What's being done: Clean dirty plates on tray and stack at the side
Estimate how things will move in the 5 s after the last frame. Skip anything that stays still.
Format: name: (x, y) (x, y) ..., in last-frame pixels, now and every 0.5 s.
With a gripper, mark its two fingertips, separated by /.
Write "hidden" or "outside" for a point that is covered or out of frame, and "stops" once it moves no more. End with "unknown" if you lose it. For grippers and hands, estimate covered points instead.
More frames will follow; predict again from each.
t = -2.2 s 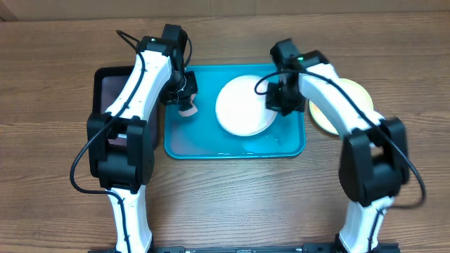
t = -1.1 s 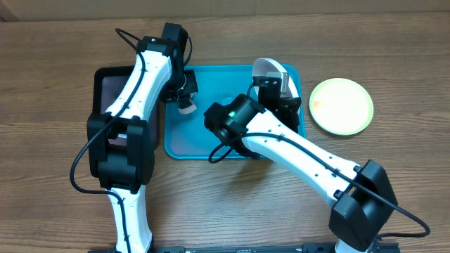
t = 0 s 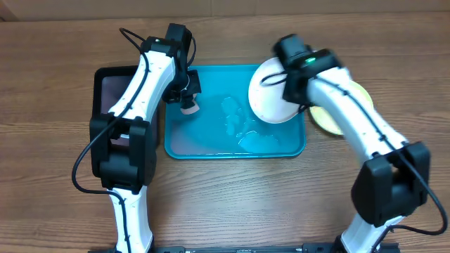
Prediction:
white plate: (278, 90) (347, 79) (340, 106) stops
green and pink sponge: (189, 104) (194, 104) (182, 100) (157, 93) (139, 114) (133, 113) (139, 121) stops
robot's left gripper: (188, 99)/(188, 99) (193, 99)/(193, 99) (180, 94)/(180, 93) (150, 88)/(150, 88) (133, 111)/(133, 111) (128, 110)/(128, 110) (123, 122)/(143, 119) (109, 92)/(147, 86) (86, 83)/(140, 75) stops
robot's right gripper: (309, 98)/(309, 98) (375, 100)/(375, 100) (358, 119)/(373, 131) (330, 90)/(358, 108) (303, 91)/(332, 104) (302, 91)/(332, 104) (302, 91)/(332, 104) (303, 91)/(333, 104) (306, 71)/(342, 79) (350, 89)/(396, 90) (361, 88)/(409, 91)

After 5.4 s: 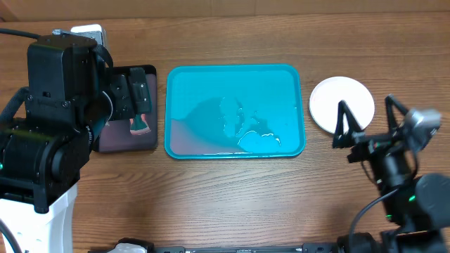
robot's left gripper: (85, 85)/(139, 77) (85, 85)/(139, 77) (85, 85)/(139, 77) (85, 85)/(139, 77) (69, 77)/(127, 70) (101, 130)/(147, 128) (128, 155)/(165, 155) (132, 155)/(168, 155) stops
robot's right gripper: (340, 104)/(384, 99) (318, 140)/(354, 134) (314, 145)/(348, 140) stops

